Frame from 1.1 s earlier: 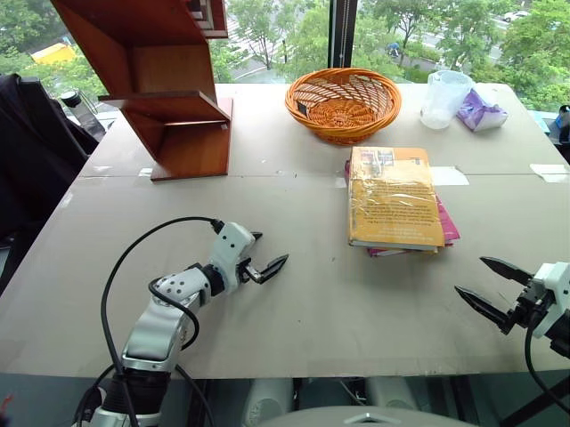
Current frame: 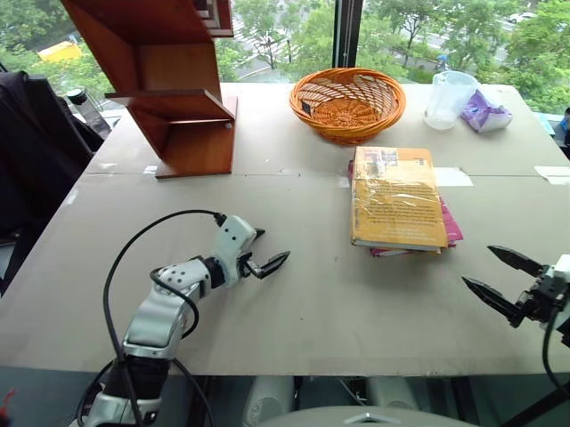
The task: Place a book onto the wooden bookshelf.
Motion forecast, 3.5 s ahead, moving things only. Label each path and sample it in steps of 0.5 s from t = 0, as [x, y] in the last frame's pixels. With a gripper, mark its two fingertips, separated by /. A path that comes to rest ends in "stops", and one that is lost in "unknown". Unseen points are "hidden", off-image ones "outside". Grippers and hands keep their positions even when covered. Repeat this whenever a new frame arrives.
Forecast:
yellow book: [395, 196] [395, 196] [396, 195] [379, 170] [279, 50] [203, 25] [153, 46] [162, 72]
left gripper: [265, 230]/[290, 252] [332, 213]/[351, 218] [369, 218]/[377, 202] [346, 191]/[348, 183] [229, 67]/[224, 52] [151, 38]/[143, 17] [123, 59]/[114, 36] [124, 89]/[84, 23]
right gripper: [487, 246]/[462, 277] [496, 245]/[470, 284] [496, 238]/[469, 276] [492, 231]/[467, 270] [482, 201]/[462, 241] [478, 159]/[465, 199] [483, 115]/[481, 158] [476, 124]/[472, 165]

